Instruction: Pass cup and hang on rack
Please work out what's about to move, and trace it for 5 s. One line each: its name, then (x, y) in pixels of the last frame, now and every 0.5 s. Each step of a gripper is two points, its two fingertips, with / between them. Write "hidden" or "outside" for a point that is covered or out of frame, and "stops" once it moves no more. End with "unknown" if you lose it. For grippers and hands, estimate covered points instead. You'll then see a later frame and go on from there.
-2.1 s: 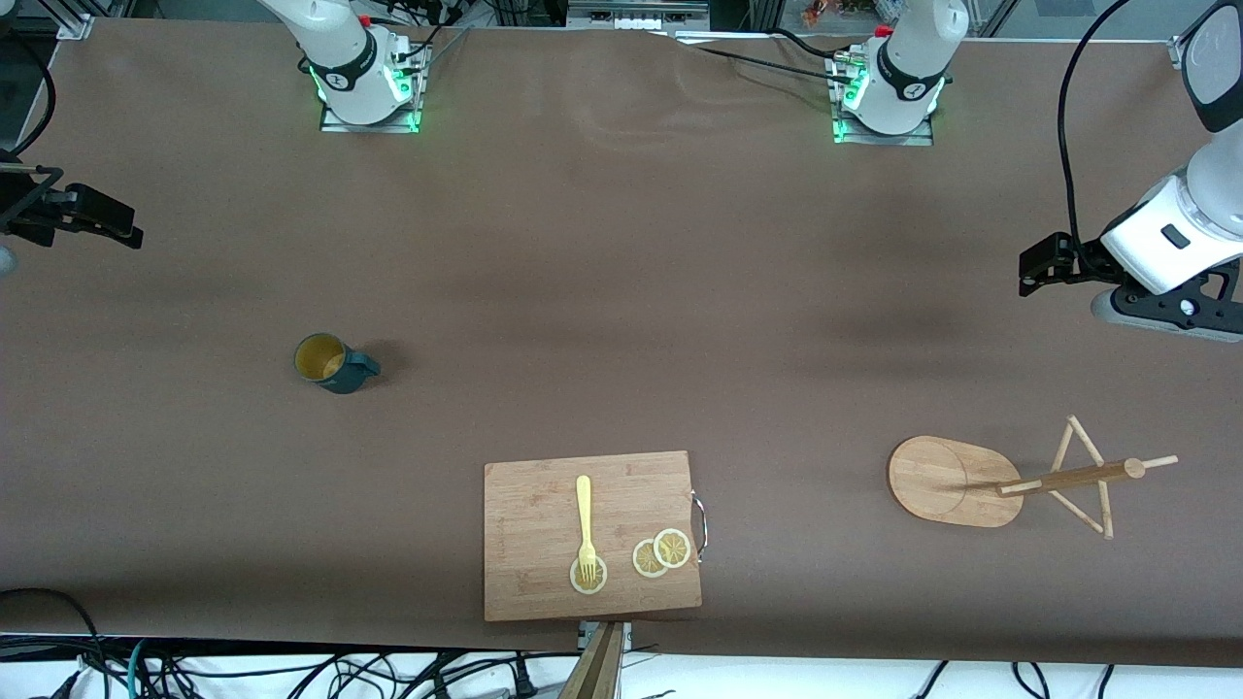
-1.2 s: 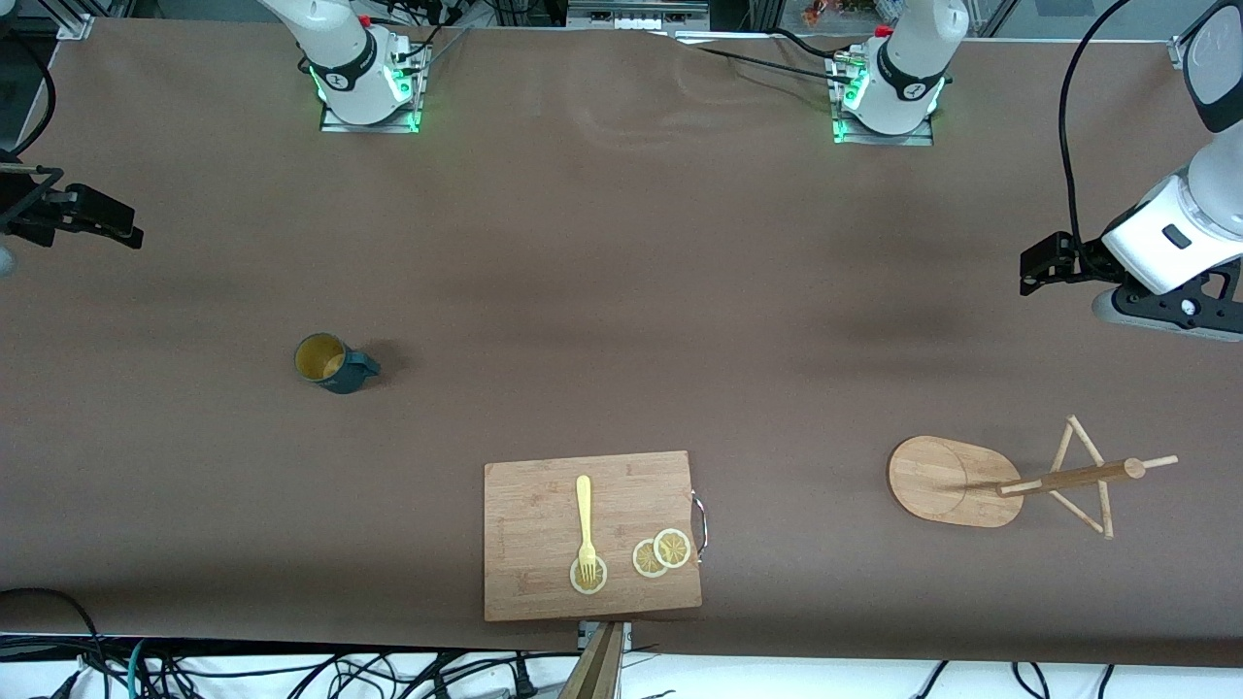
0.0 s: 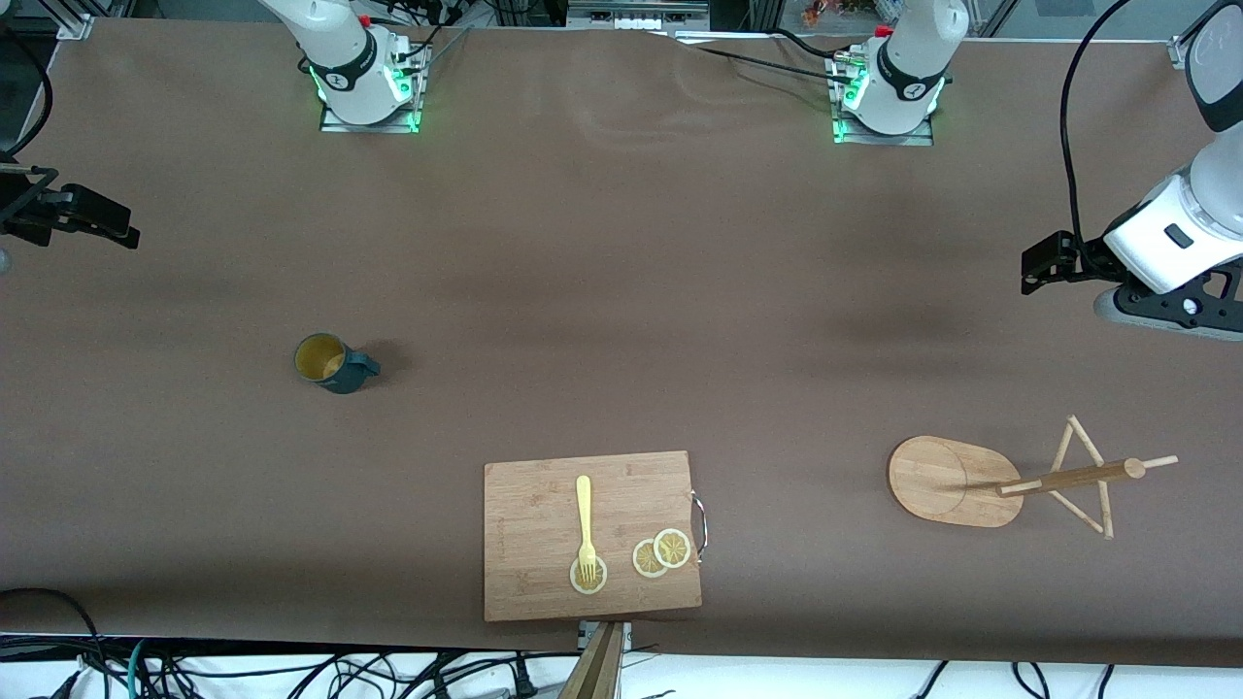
dark teal cup with yellow interior: (334, 363) (334, 363) (334, 363) (334, 363) (334, 363) (334, 363) (334, 363) (334, 363) (334, 363) (381, 373) (429, 382)
robot's right gripper: (51, 237)/(132, 240) (56, 244)/(135, 248) (78, 268)/(151, 274) (154, 305)/(217, 308) (214, 317)/(272, 318) (238, 329)/(293, 330) (257, 346)/(308, 348) (275, 354)/(324, 356) (295, 356)/(314, 357) (306, 360)/(308, 360) (360, 379)/(362, 379)

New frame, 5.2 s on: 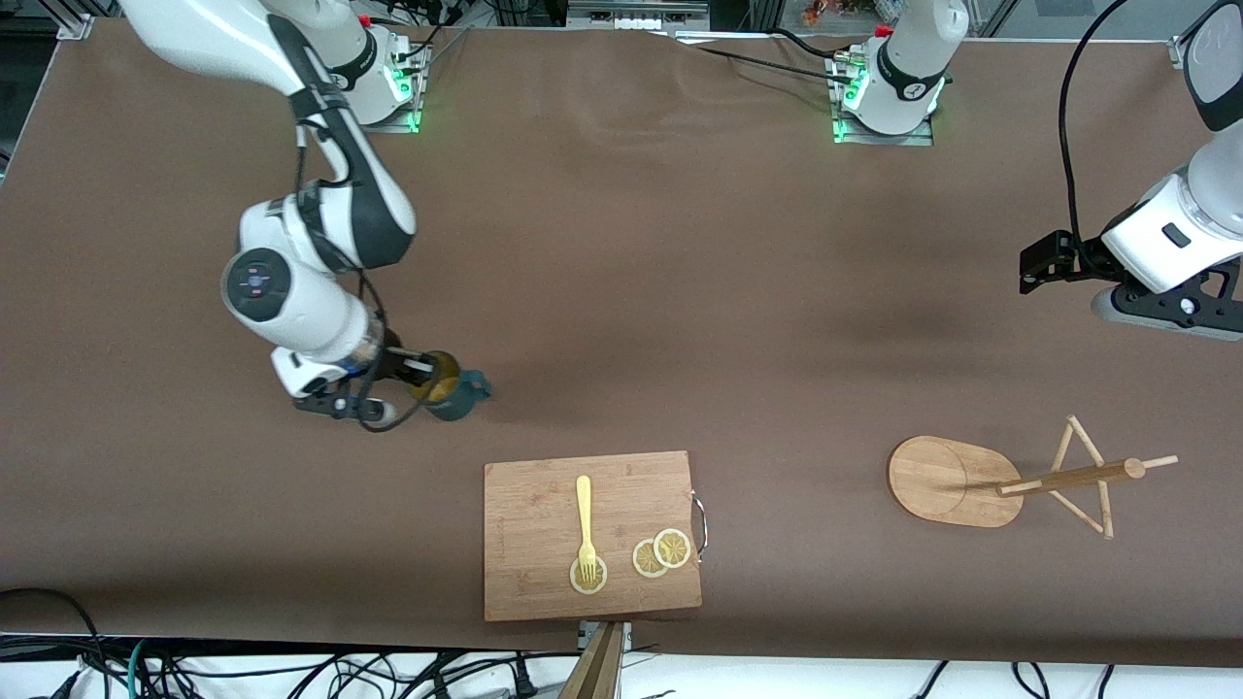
dark teal cup with yellow interior: (451, 386) (559, 381) (645, 362) (694, 338) (712, 321) stops
robot's left gripper: (1025, 286)/(1102, 299) (1025, 285)/(1102, 298) (1025, 284)/(1102, 297) (1025, 284)/(1102, 297) (1024, 284)/(1101, 297) (1021, 285)/(1098, 298) (1014, 287)/(1090, 301) (997, 298)/(1068, 314) (935, 271)/(978, 320) (858, 304)/(866, 364) (781, 307)/(778, 362)
robot's right gripper: (413, 381)/(415, 381) (531, 376)/(533, 376) (621, 355)/(624, 356) (669, 328)/(671, 328) (685, 316)/(688, 316) (675, 313)/(705, 317) (655, 320)/(708, 327) (561, 340)/(621, 340) (445, 356)/(509, 349) (285, 357)/(355, 348) (127, 333)/(203, 324)

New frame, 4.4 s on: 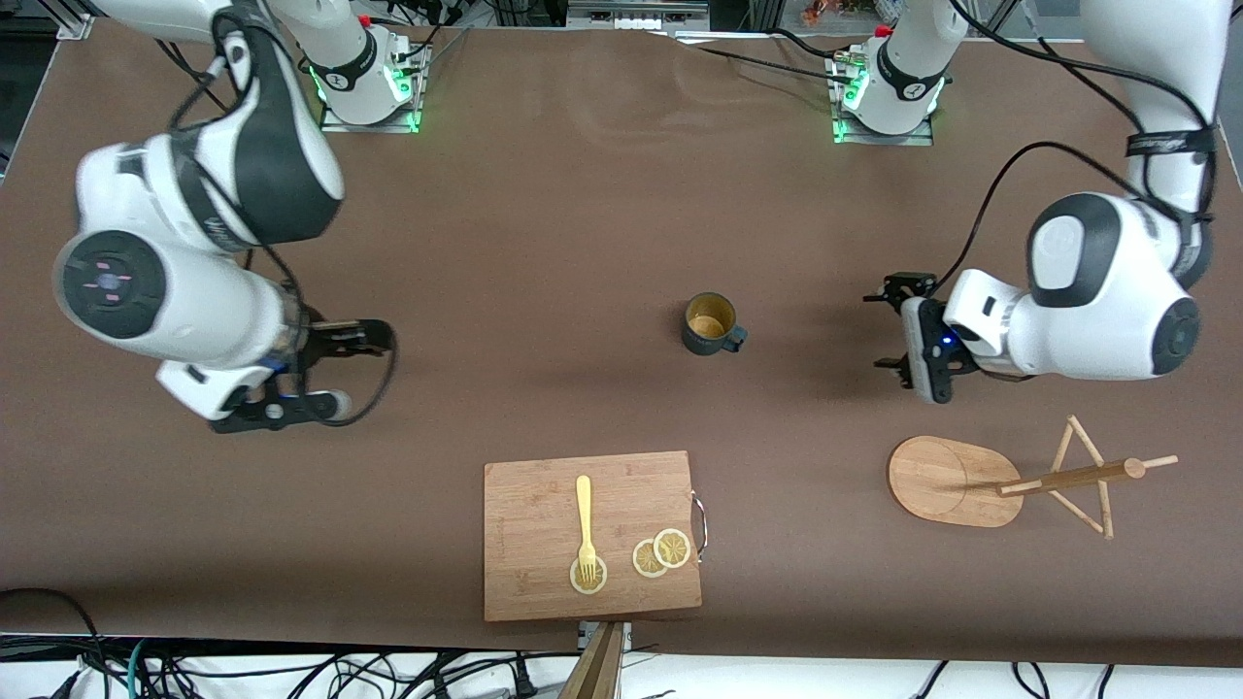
dark teal cup with yellow interior: (711, 324) (711, 324) (711, 324) (711, 324) (709, 324) (705, 317) (769, 334) (839, 353) (907, 366) (959, 367) (1005, 371)
robot's left gripper: (869, 300)/(881, 359) (786, 306)/(785, 362) (750, 305)/(743, 356) (743, 310)/(738, 359) (732, 323)/(729, 354) (727, 329)/(725, 340) (743, 318)/(742, 330) (849, 347)/(850, 358) (925, 355)/(924, 364) (979, 354)/(974, 359) (1022, 352)/(1015, 355)
robot's right gripper: (306, 358)/(375, 349) (147, 340)/(223, 331) (37, 277)/(123, 273) (4, 220)/(89, 220) (51, 227)/(132, 229) stops

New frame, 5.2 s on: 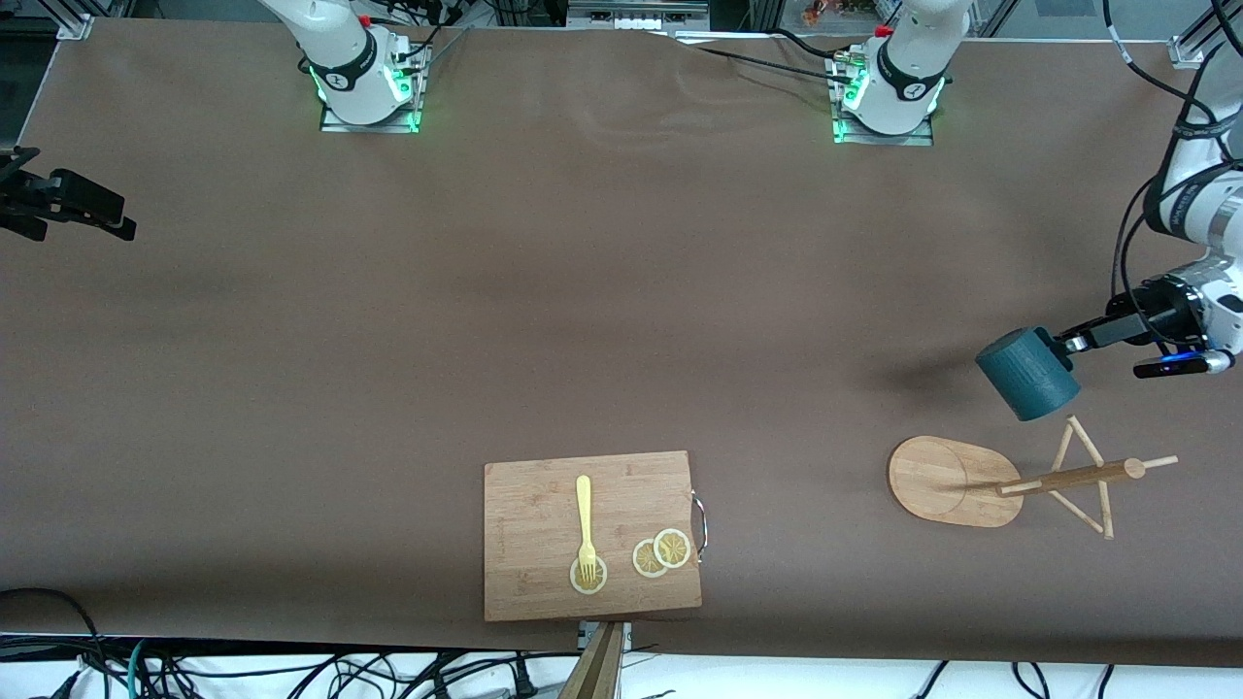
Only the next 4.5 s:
dark teal cup with yellow interior: (1027, 373) (1052, 392) (1062, 415) (1060, 431) stops
robot's left gripper: (1046, 354)/(1037, 355) (1078, 373)/(1069, 371) (1087, 399)/(1078, 394) (1108, 414)/(1079, 397) (1091, 386)/(1096, 365) (1078, 353)/(1136, 346) (992, 324)/(1064, 332) (965, 253)/(1042, 264) (983, 244)/(1065, 256) (1001, 255)/(1082, 264)

